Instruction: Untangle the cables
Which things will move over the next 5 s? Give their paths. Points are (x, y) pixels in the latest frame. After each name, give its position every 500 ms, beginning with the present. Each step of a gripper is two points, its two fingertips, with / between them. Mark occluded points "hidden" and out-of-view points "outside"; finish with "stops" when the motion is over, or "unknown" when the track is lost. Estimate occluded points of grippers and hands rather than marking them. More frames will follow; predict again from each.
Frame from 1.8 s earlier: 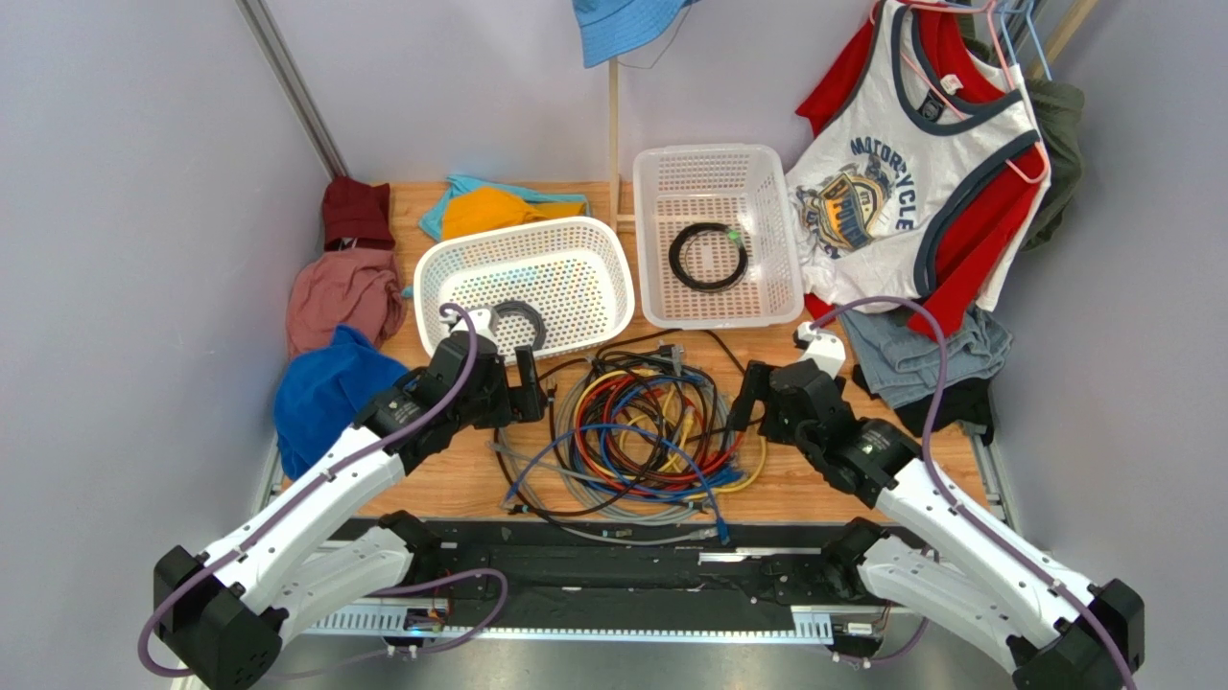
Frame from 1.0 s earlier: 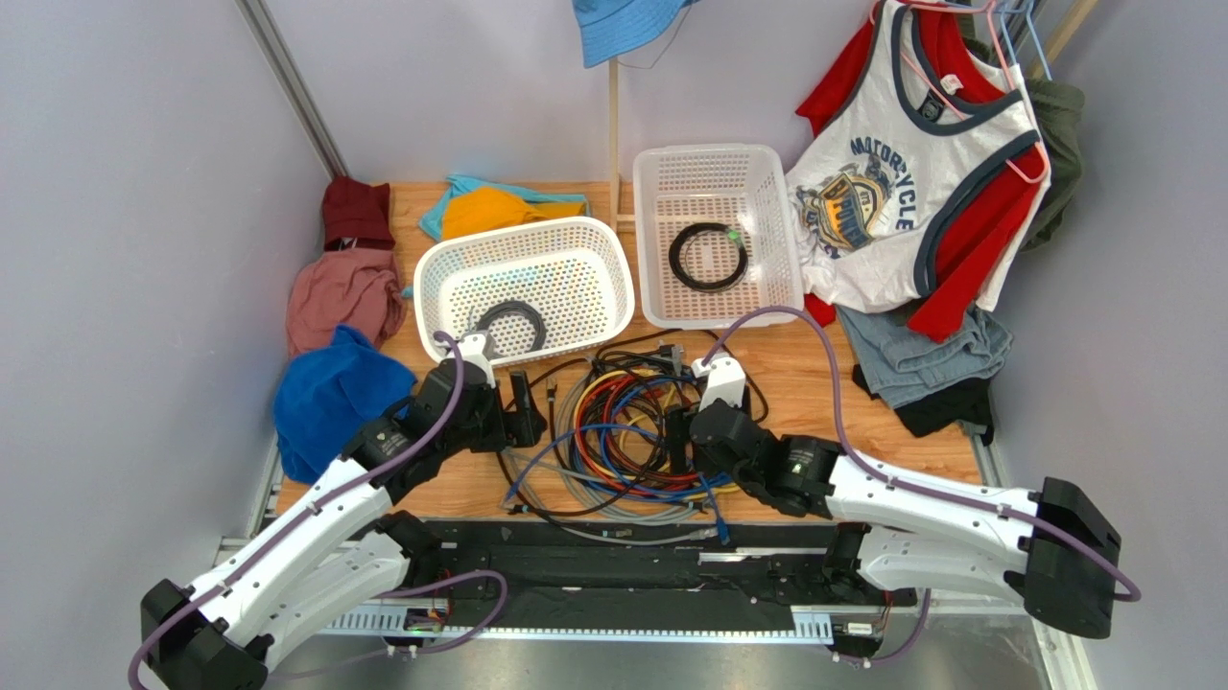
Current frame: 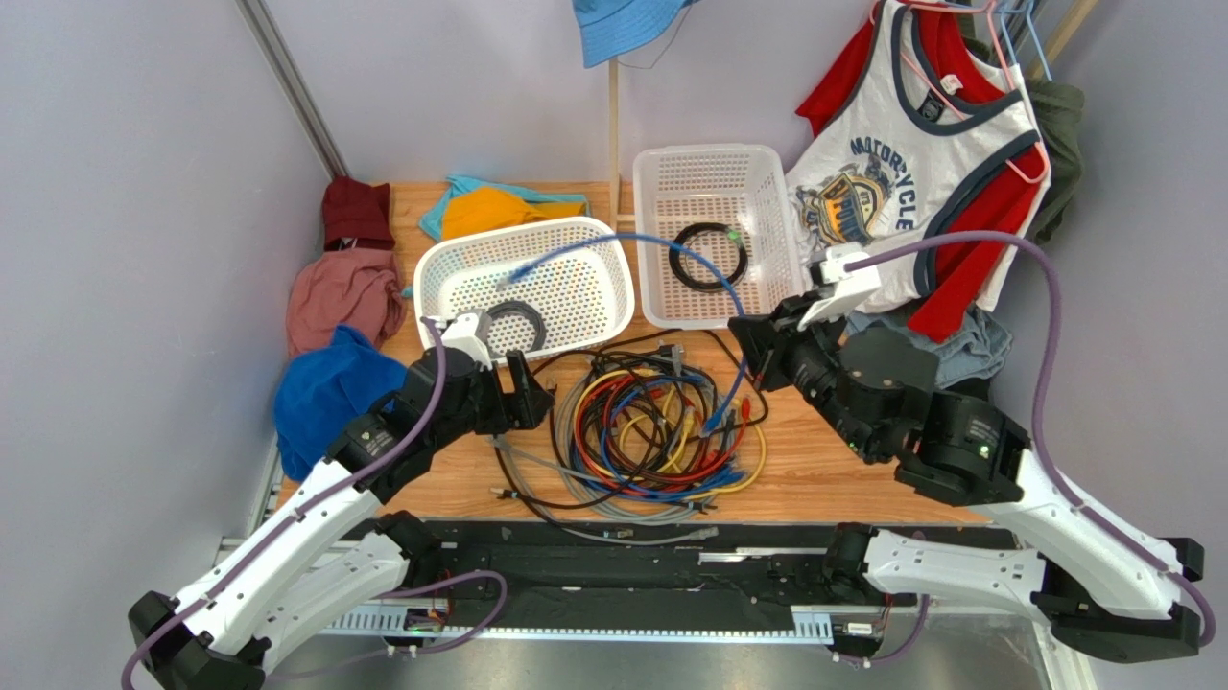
blue network cable: (662, 295) (713, 307) (712, 238) (717, 233) (716, 253) stops
short black cable: (562, 448) (562, 448) (562, 448) (562, 448) (562, 448) (562, 448) (562, 448) (562, 448) (562, 448) (562, 448) (572, 424)
robot's left gripper: (508, 402)/(552, 399) (504, 397)/(548, 393) (497, 408)/(541, 403) (493, 414)/(538, 408) (513, 408)/(554, 405) (567, 440)/(607, 447) (590, 440)/(615, 444) (605, 413)/(605, 413) (579, 360)/(605, 368) (594, 419)/(629, 424) (615, 438)/(622, 438)
robot's right gripper: (734, 319)/(734, 319) (754, 314)/(754, 314) (753, 217)/(753, 217) (739, 206)/(765, 216) (710, 247)/(746, 255) (681, 416)/(711, 412) (682, 432)/(712, 428) (693, 425)/(721, 422) stops

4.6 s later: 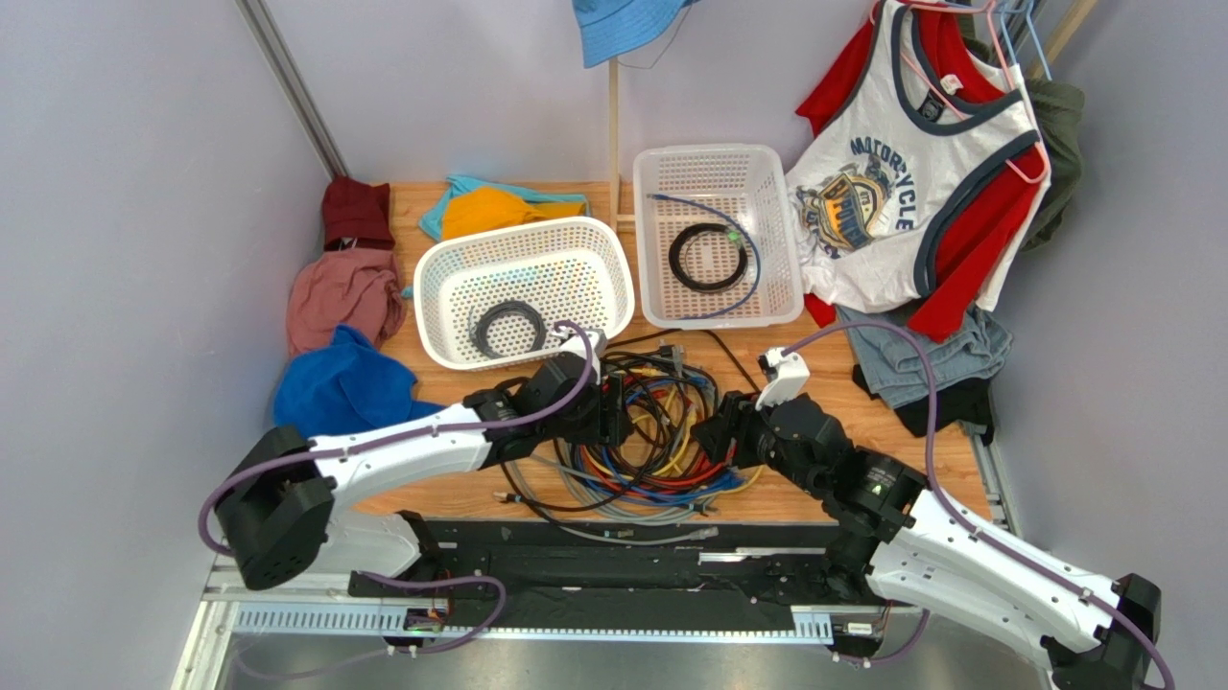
short black cable: (562, 448) (574, 420) (583, 390) (583, 363) (581, 383) (581, 389) (577, 391) (571, 335) (586, 269) (568, 259) (519, 282)
short black cable: (647, 424) (645, 416) (638, 404) (620, 377) (633, 395) (635, 397) (640, 413) (643, 426) stops
robot's left gripper: (597, 423)/(632, 428) (620, 440)/(620, 440) (580, 355)/(580, 355) (557, 355)/(557, 355) (559, 370)/(559, 370) (553, 379)/(553, 379) (553, 383)/(553, 383) (532, 357)/(532, 357) (562, 259)/(562, 259) (489, 229)/(489, 229) (488, 280)/(488, 280)
robot's right gripper: (693, 429)/(721, 424) (694, 429)/(721, 425) (697, 427)/(724, 422) (702, 416)/(728, 410) (666, 407)/(698, 398) (653, 385)/(684, 378) (635, 377)/(667, 370) (666, 387)/(695, 380) (729, 389)/(747, 387) (742, 401)/(756, 399) (738, 403)/(752, 402)

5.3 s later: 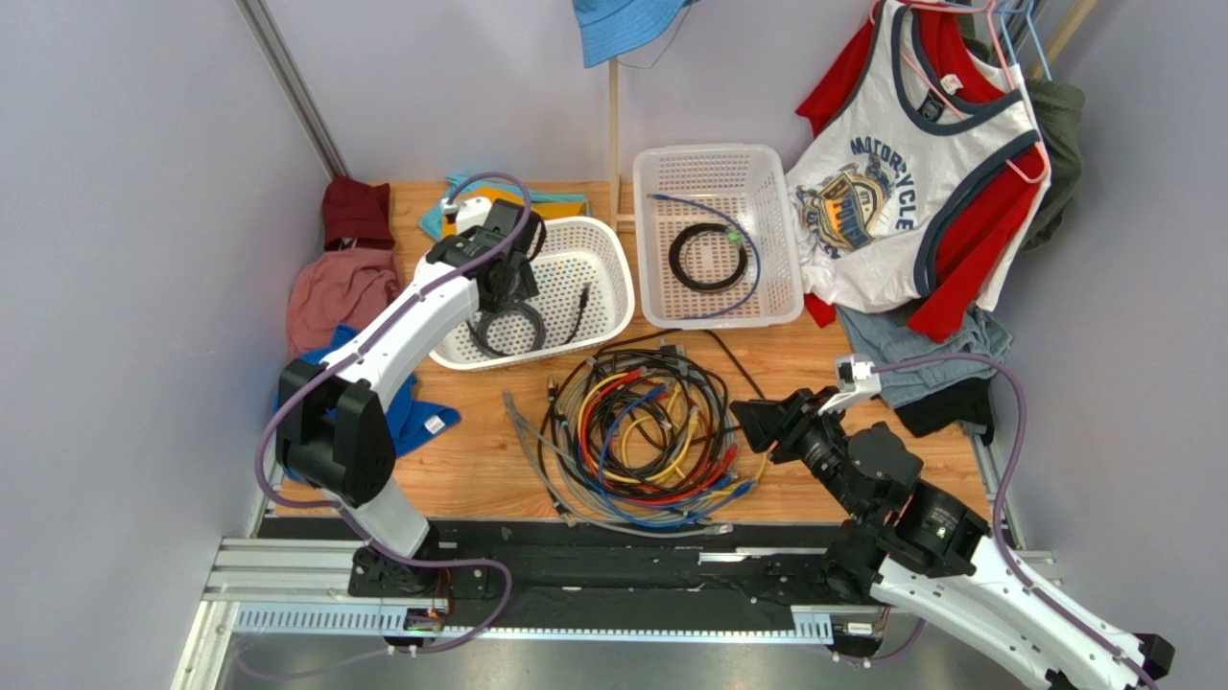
blue network cable: (647, 450) (647, 450) (647, 450) (647, 450) (645, 445) (674, 384) (726, 316) (744, 281) (727, 232) (705, 254) (702, 265)
robot's left gripper: (464, 308)/(511, 292) (520, 328)/(568, 321) (494, 429)/(533, 423) (475, 443)/(513, 434) (469, 445)/(507, 437) (474, 444)/(511, 436) (503, 441)/(537, 436) (504, 446)/(538, 440) (486, 450)/(521, 442) (478, 451)/(513, 443) (486, 444)/(522, 438)
robot's right gripper: (733, 404)/(748, 403) (669, 432)/(691, 425) (594, 457)/(621, 442) (582, 456)/(608, 445) (597, 442)/(597, 442) (644, 368)/(644, 368) (714, 308)/(714, 308) (709, 260)/(709, 260) (705, 179)/(705, 179) (669, 172)/(691, 180) (680, 200)/(714, 211)

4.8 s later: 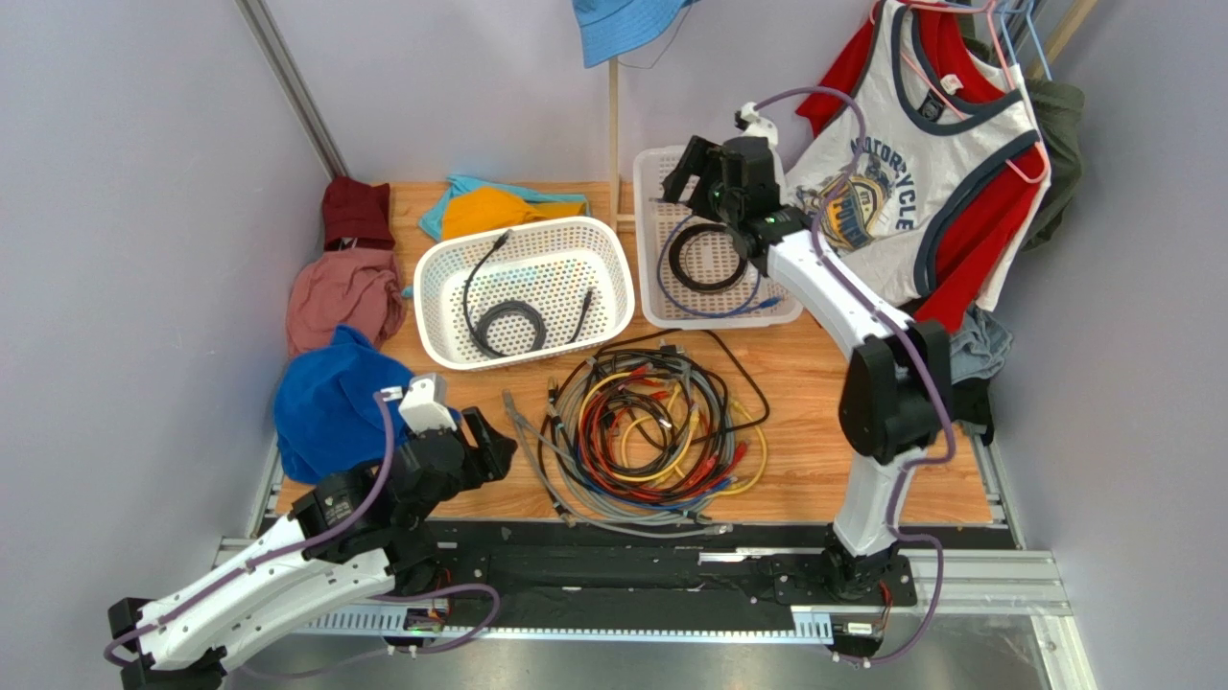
blue network cable: (639, 477) (639, 477) (639, 477) (638, 477) (635, 477) (626, 480) (620, 484) (620, 485) (620, 485) (620, 485) (606, 480)
robot's left gripper: (479, 449)/(514, 441) (527, 443)/(564, 441) (569, 455)/(601, 455) (539, 447)/(569, 442) (515, 461)/(545, 453) (496, 445)/(526, 436) (513, 441)/(542, 437) (559, 459)/(587, 460) (570, 479)/(593, 480) (577, 487)/(603, 485) (584, 476)/(584, 476)
robot's right gripper: (670, 179)/(710, 193) (628, 348)/(660, 343) (656, 451)/(684, 440) (629, 508)/(663, 477) (638, 490)/(640, 488) (618, 452)/(619, 451) (666, 435)/(667, 434) (668, 445)/(683, 440) (683, 447)/(702, 441) (685, 456)/(704, 450) (688, 457)/(705, 451)

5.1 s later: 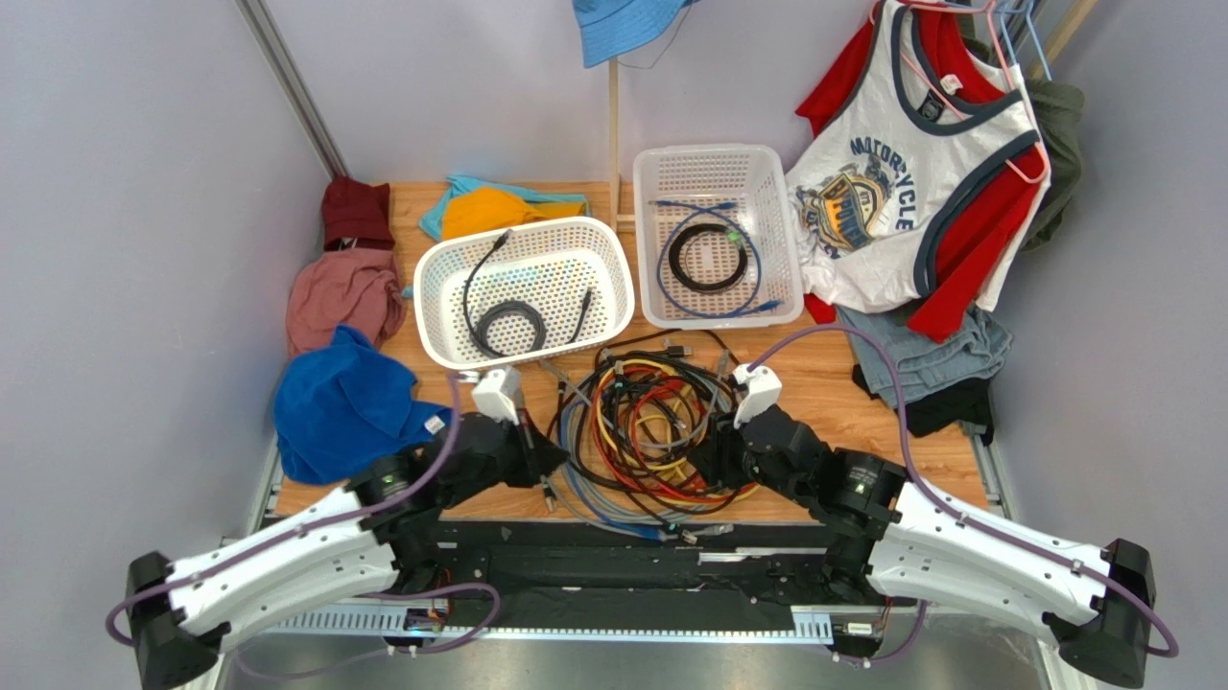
blue network cable: (601, 477) (524, 425) (525, 344) (656, 264) (704, 201) (689, 259) stops
robot's left gripper: (567, 453)/(567, 453) (491, 397)/(491, 397) (491, 316)/(491, 316) (656, 227)/(656, 227) (699, 152)/(699, 152) (678, 192)/(719, 192) (620, 273)/(669, 282) (536, 423)/(586, 428) (504, 449)/(549, 443) (521, 461)/(563, 456) (513, 463)/(553, 456)
robot's right gripper: (689, 455)/(707, 449) (702, 442)/(718, 437) (718, 436)/(733, 431) (751, 420)/(766, 417) (763, 419)/(777, 417) (759, 419)/(775, 417) (732, 428)/(747, 425) (706, 445)/(733, 439) (694, 443)/(727, 434) (627, 474)/(657, 455) (636, 458)/(636, 458)

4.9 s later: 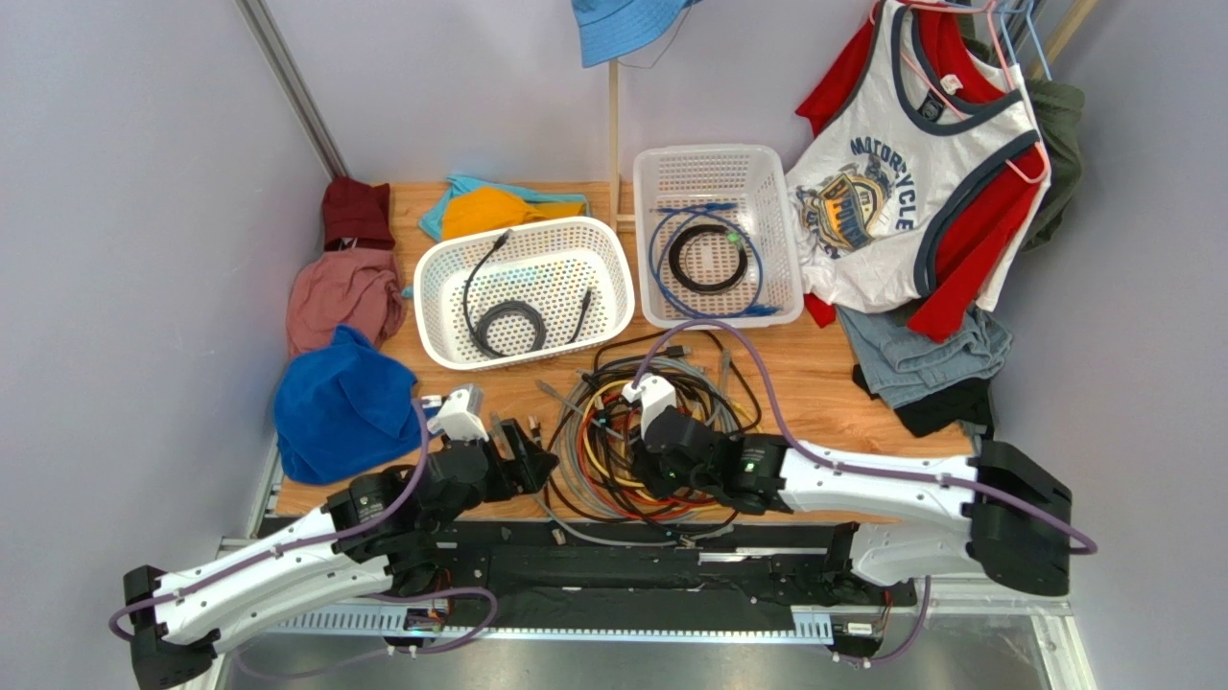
short black cable: (647, 437) (753, 338) (664, 386) (651, 415) (643, 425) (631, 411) (588, 340) (534, 271) (539, 304) (541, 320) (541, 320)
robot's left gripper: (515, 463)/(556, 457) (505, 442)/(547, 438) (547, 405)/(580, 422) (579, 400)/(612, 426) (601, 394)/(637, 414) (633, 400)/(634, 401) (545, 302)/(545, 302) (506, 244)/(506, 244) (474, 282)/(523, 264) (479, 258)/(531, 244) (529, 312)/(583, 314)
robot's right gripper: (634, 468)/(634, 468) (724, 336)/(724, 336) (647, 398)/(647, 398) (629, 426)/(629, 426) (633, 452)/(633, 452) (634, 461)/(634, 461) (668, 443)/(689, 428) (717, 425)/(736, 415) (720, 422)/(740, 413) (748, 408)/(769, 400) (728, 425)/(753, 416)

